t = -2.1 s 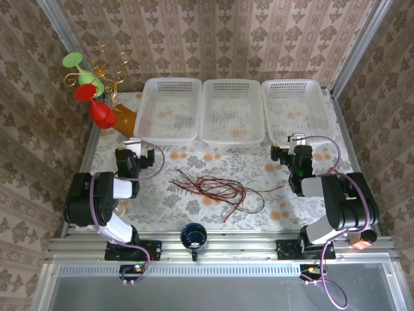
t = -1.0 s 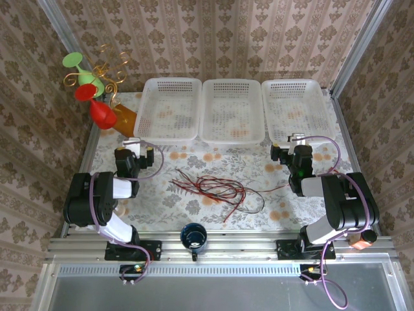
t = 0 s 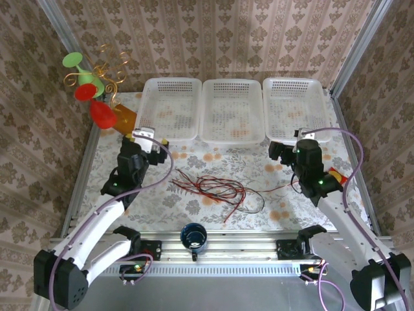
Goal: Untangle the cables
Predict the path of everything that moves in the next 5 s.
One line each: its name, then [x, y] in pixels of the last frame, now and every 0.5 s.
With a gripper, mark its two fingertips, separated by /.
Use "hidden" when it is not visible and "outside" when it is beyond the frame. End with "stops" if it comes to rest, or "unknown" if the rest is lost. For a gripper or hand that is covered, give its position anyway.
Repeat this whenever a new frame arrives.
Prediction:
red cable: [228, 196] [228, 196] [228, 196] [228, 196] [228, 196] [228, 196] [228, 196] [226, 183] [221, 163] [219, 158] [219, 157]
black cable: [221, 193] [221, 193] [221, 193] [221, 193] [221, 193] [221, 193] [221, 193] [223, 189] [223, 179] [218, 171] [216, 168]
robot's left gripper: [136, 135]/[162, 140] [167, 158]/[190, 166] [177, 167]/[197, 175] [179, 170]/[199, 178] [181, 171]/[201, 180] [181, 173]/[201, 182] [182, 176]/[202, 185] [188, 169]/[207, 178] [201, 166]/[217, 173] [212, 161]/[221, 165] [219, 159]/[224, 161]
robot's right gripper: [275, 143]/[299, 147] [248, 184]/[268, 195] [233, 205]/[242, 212] [229, 209]/[233, 212] [227, 210]/[231, 213] [228, 211]/[232, 214] [231, 214]/[231, 214] [231, 196]/[231, 196] [238, 156]/[238, 157] [228, 156]/[228, 156] [223, 153]/[224, 153]

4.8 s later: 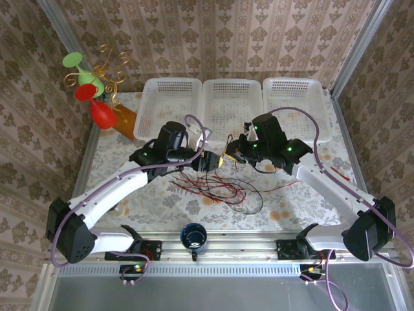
red cable: [219, 157] [219, 157] [219, 155] [220, 155] [220, 154] [221, 145] [236, 133] [284, 123] [341, 104] [327, 88] [314, 73]
black cable: [216, 168] [216, 167] [216, 166] [216, 164] [217, 162] [212, 148] [202, 132] [175, 128] [173, 129] [183, 124] [192, 118]
robot's left gripper: [215, 158]/[222, 161] [222, 160]/[222, 160] [219, 157]/[219, 157] [218, 157]/[218, 157] [216, 155]/[216, 155] [190, 131]/[191, 131] [150, 121]/[150, 121] [112, 126]/[112, 126] [116, 133]/[116, 133] [141, 123]/[141, 123] [158, 110]/[158, 110]
robot's right gripper: [225, 152]/[225, 153] [222, 152]/[223, 152] [233, 143]/[241, 149] [229, 150]/[237, 155] [230, 152]/[230, 152] [251, 141]/[251, 141] [286, 132]/[286, 132] [333, 126]/[333, 126] [348, 122]/[349, 122] [344, 95]/[345, 95] [341, 53]/[341, 54]

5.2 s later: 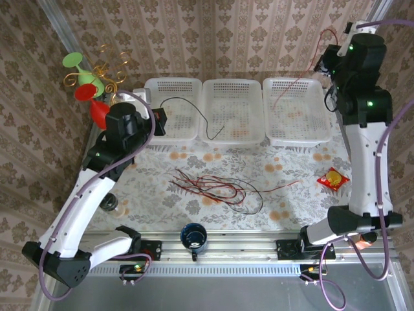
red cable: [308, 67] [300, 90] [293, 113] [290, 117] stops
black cable: [196, 116] [199, 118] [202, 120] [210, 119] [228, 112] [234, 115] [232, 119] stops
robot's left gripper: [163, 110]/[163, 110] [169, 114]/[170, 114] [177, 118]/[178, 118] [186, 120]/[186, 120] [206, 94]/[206, 94] [224, 107]/[224, 107] [222, 122]/[236, 122] [215, 111]/[234, 113] [222, 142]/[238, 149] [229, 154]/[243, 161] [215, 146]/[231, 152]
robot's right gripper: [334, 48]/[334, 48] [302, 103]/[303, 103] [288, 127]/[288, 127] [282, 118]/[297, 121] [287, 114]/[303, 120] [288, 125]/[304, 132] [285, 132]/[302, 140] [286, 155]/[300, 166] [285, 181]/[291, 188] [284, 183]/[287, 188] [286, 186]/[287, 187]

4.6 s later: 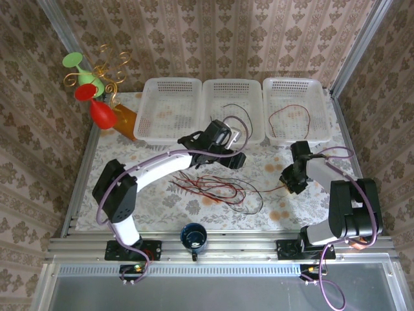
red cable: [252, 188] [249, 179] [245, 171] [240, 163] [230, 157] stops
white cable: [248, 189] [247, 181] [245, 173] [240, 166] [232, 160] stops
robot's left gripper: [227, 152]/[242, 160] [215, 147]/[230, 153] [220, 146]/[234, 150] [229, 137]/[239, 140] [239, 129]/[242, 130] stops
robot's right gripper: [284, 184]/[287, 188] [286, 186]/[287, 187] [283, 153]/[283, 154] [257, 127]/[257, 127] [246, 123]/[246, 123] stops

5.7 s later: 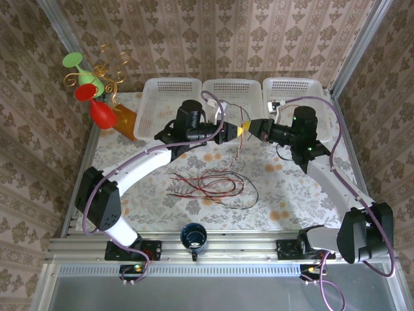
red cable: [230, 158] [226, 157] [222, 155] [224, 155] [225, 155] [225, 155] [226, 154] [225, 154] [223, 153] [229, 136] [230, 123]
white cable: [232, 160] [233, 158] [230, 156] [228, 159] [228, 159] [228, 159] [228, 158] [228, 158] [227, 157] [241, 144] [279, 140]
robot's left gripper: [241, 130]/[242, 131] [231, 128]/[232, 128] [221, 124]/[222, 124] [224, 127]/[224, 127] [227, 128]/[227, 128] [228, 129]/[228, 129] [227, 128]/[233, 129] [227, 121]/[235, 122] [229, 113]/[229, 113] [208, 104]/[209, 104] [177, 102]/[178, 102]
robot's right gripper: [244, 125]/[244, 125] [255, 130]/[255, 130] [252, 133]/[254, 134] [243, 133]/[247, 137] [233, 124]/[237, 129] [228, 129]/[228, 129] [229, 126]/[229, 126] [228, 127]/[228, 127] [229, 130]/[229, 130] [256, 120]/[256, 120] [290, 111]/[291, 111]

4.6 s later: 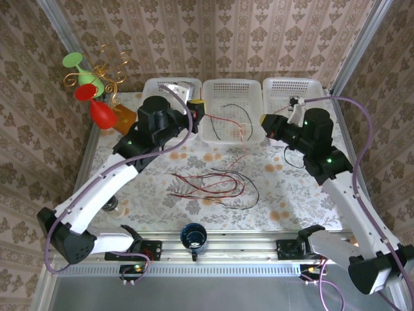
red cable: [230, 132] [226, 123] [206, 125] [194, 134] [177, 148] [161, 163] [154, 171] [154, 175] stops
white cable: [245, 141] [284, 139] [308, 133] [326, 125] [313, 106] [301, 88] [257, 75] [193, 64] [171, 101] [172, 118] [171, 119]
robot's left gripper: [203, 102]/[204, 102] [171, 103]/[171, 103] [138, 110]/[138, 110] [112, 119]/[113, 119] [104, 123]/[104, 123] [134, 126]/[134, 126] [150, 139]/[150, 139] [147, 143]/[148, 143] [146, 146]/[146, 146] stops
robot's right gripper: [263, 117]/[263, 117] [297, 111]/[298, 111] [327, 114]/[327, 114] [358, 127]/[358, 127] [359, 131]/[360, 132] [330, 82]/[331, 82] [246, 34]/[247, 34] [191, 19]/[191, 19] [175, 100]/[175, 100] [174, 112]/[175, 112] [171, 114]/[183, 113]

